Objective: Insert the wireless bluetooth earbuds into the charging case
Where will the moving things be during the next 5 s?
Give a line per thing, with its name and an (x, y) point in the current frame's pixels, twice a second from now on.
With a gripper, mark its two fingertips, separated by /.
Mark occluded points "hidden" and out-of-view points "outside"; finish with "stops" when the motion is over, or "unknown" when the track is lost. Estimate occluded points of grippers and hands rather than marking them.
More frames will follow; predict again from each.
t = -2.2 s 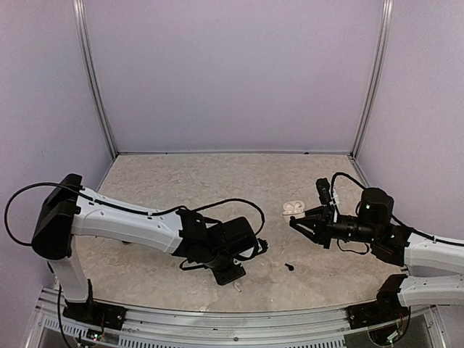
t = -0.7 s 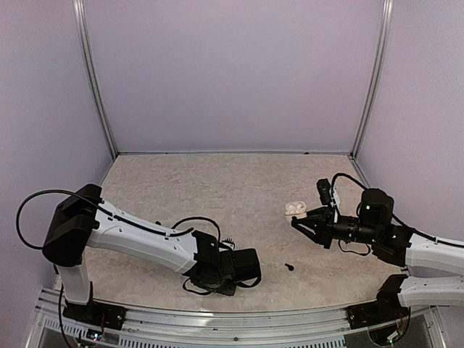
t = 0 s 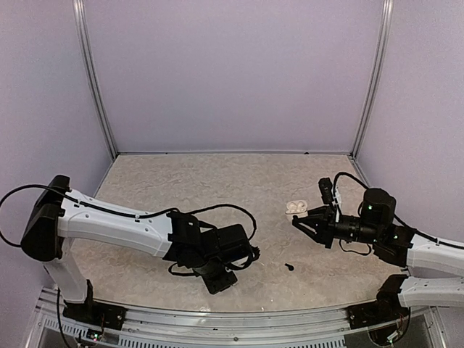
white charging case: (297, 209) (301, 208) (304, 207) (303, 207) (303, 207) (301, 194) (293, 192) (288, 192) (287, 191) (289, 188) (289, 186)
white earbud: (236, 285) hidden hidden hidden hidden hidden hidden (278, 184) stops
robot's left gripper: (222, 274)/(228, 286) (231, 276)/(231, 286) (233, 282)/(232, 291) (233, 283)/(232, 289) (234, 276)/(234, 281) (247, 210)/(250, 214) (255, 173)/(259, 177) (272, 181)/(275, 185) (274, 180)/(277, 183) (275, 180)/(278, 183) (274, 181)/(288, 195)
robot's right gripper: (294, 221)/(296, 217) (299, 219)/(301, 215) (301, 218)/(303, 214) (301, 218)/(303, 214) (300, 218)/(303, 214) (297, 205)/(299, 200) (291, 202)/(292, 195) (283, 205)/(284, 197) (281, 205)/(282, 196) (283, 201)/(284, 193) (284, 200)/(285, 192)

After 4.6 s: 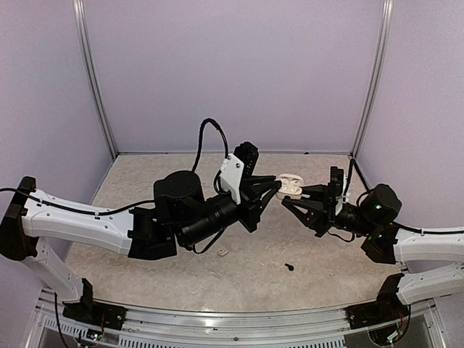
white charging case: (289, 187) (289, 186) (287, 201) (284, 210) (281, 215) (280, 215) (279, 216) (277, 217) (276, 218) (274, 213) (274, 212)
white earbud: (281, 182) (278, 183) (275, 200) (271, 211) (269, 217) (269, 218) (269, 219) (268, 221) (268, 222) (266, 217) (267, 217)
robot's left gripper: (275, 181)/(279, 184) (272, 181)/(288, 198) (230, 166)/(240, 194) (247, 190)/(252, 218) (255, 196)/(259, 223) (260, 196)/(263, 223) (266, 199)/(268, 226) (269, 201)/(272, 227) (270, 200)/(274, 231) (265, 202)/(272, 232) (257, 192)/(264, 219)
robot's right gripper: (283, 201)/(285, 192) (284, 200)/(286, 192) (284, 217)/(283, 207) (284, 227)/(280, 217) (281, 233)/(278, 223) (281, 232)/(277, 222) (278, 233)/(275, 223) (276, 234)/(273, 224) (275, 235)/(272, 225) (273, 229)/(271, 219) (273, 229)/(271, 219)

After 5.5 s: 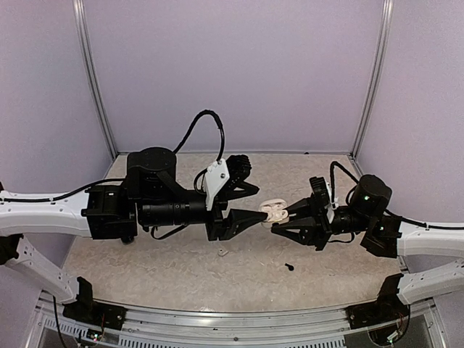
white charging case: (274, 213) (273, 213) (273, 213) (275, 211) (281, 211) (284, 213) (286, 216) stops
white earbud: (268, 217) hidden hidden (268, 214) (275, 214) (278, 215) (280, 218) stops
robot's left gripper: (257, 190)/(266, 215) (260, 192)/(269, 214) (262, 191)/(272, 215) (240, 176)/(253, 204) (209, 201)/(222, 212) (206, 247)/(217, 257) (211, 251)/(220, 260) (212, 257)/(218, 267) (216, 251)/(221, 260) (221, 250)/(224, 257) (222, 257)/(224, 260)
robot's right gripper: (272, 229)/(271, 220) (272, 229)/(270, 220) (272, 229)/(270, 220) (273, 226)/(272, 217) (280, 227)/(280, 218) (284, 228)/(284, 219) (284, 227)/(284, 219) stops

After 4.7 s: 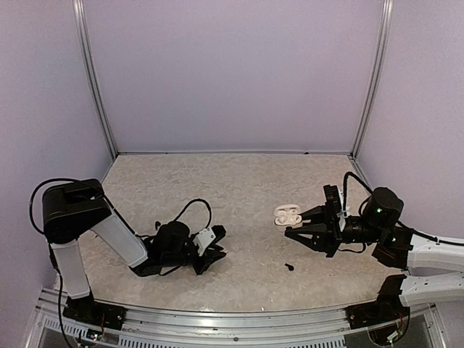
white charging case: (288, 217) (288, 213) (289, 208) (289, 206) (290, 206) (290, 207) (289, 207) (287, 207) (280, 206) (273, 207) (267, 212)
white earbud: (282, 220) (282, 215) (283, 210) (283, 207) (284, 208) (284, 208) (283, 209) (281, 209) (274, 208) (267, 208) (260, 213)
white earbud: (224, 252) hidden hidden (233, 252) (233, 253) (234, 253) (236, 253) (235, 249) (240, 237) (255, 227) (261, 229)
robot's left gripper: (222, 251)/(224, 255) (223, 255)/(225, 258) (220, 249)/(223, 251) (230, 252)/(239, 255) (219, 258)/(226, 266) (229, 255)/(234, 263) (232, 252)/(236, 257) (229, 252)/(232, 256) (237, 235)/(239, 237) (252, 229)/(253, 231) (256, 228)/(257, 228)
robot's right gripper: (286, 231)/(286, 223) (285, 226)/(285, 217) (286, 219)/(287, 211) (286, 219)/(288, 211) (287, 219)/(289, 211) (287, 220)/(288, 211) (287, 220)/(288, 212) (285, 220)/(287, 212) (275, 218)/(278, 210) (269, 218)/(272, 209) (263, 223)/(266, 213)

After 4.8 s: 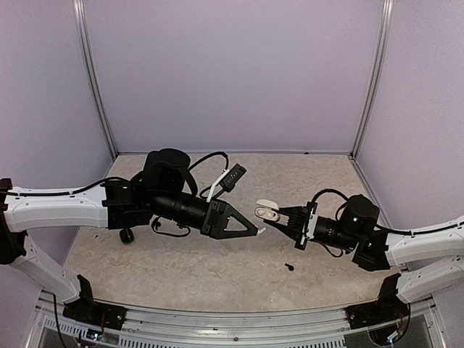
white charging case: (268, 211) (265, 213) (263, 216) (264, 217) (262, 218) (262, 219) (261, 221) (263, 221) (266, 219) (270, 220) (268, 228)
white earbud: (261, 212) (259, 214) (258, 217) (258, 218) hidden hidden hidden hidden (261, 219) (264, 221) (262, 230)
white earbud: (260, 231) (261, 224) (262, 219) (264, 221) (265, 222) (265, 222) (266, 225) (267, 225) (271, 223) (276, 224) (273, 231)
robot's left gripper: (254, 231)/(256, 232) (255, 222)/(256, 221) (255, 223)/(257, 222) (256, 224)/(258, 223) (257, 224)/(259, 223) (258, 223)/(261, 221) (259, 221)/(263, 218) (262, 217)/(267, 213) (252, 204)/(261, 200) (220, 157)/(232, 165) (250, 211)/(256, 227)
robot's right gripper: (265, 221)/(268, 211) (261, 225)/(264, 215) (260, 224)/(263, 215) (259, 227)/(262, 217) (259, 227)/(262, 218) (259, 227)/(262, 218) (258, 231)/(261, 222) (259, 231)/(262, 222) (262, 228)/(265, 219) (268, 232)/(270, 221) (265, 239)/(266, 229)

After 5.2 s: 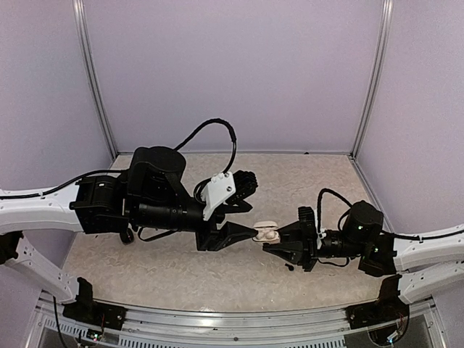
white charging case: (266, 233) (265, 238) (265, 241) (266, 240) (267, 239) (268, 235) (269, 236) (271, 224) (274, 196) (276, 189) (276, 201)
robot's left gripper: (251, 210)/(256, 234) (261, 218)/(262, 245) (264, 222)/(265, 248) (265, 223)/(267, 247) (265, 218)/(268, 247) (250, 208)/(257, 253) (263, 224)/(267, 269) (262, 223)/(267, 274) (188, 150)/(214, 158) (162, 158)/(187, 153) (159, 166)/(184, 160)
robot's right gripper: (264, 246)/(264, 237) (264, 252)/(263, 242) (264, 255)/(263, 245) (265, 257)/(264, 247) (266, 254)/(265, 244) (268, 249)/(268, 239) (266, 246)/(266, 236) (266, 243)/(266, 234) (271, 189)/(274, 186) (275, 192)/(279, 192) (275, 203)/(278, 204)

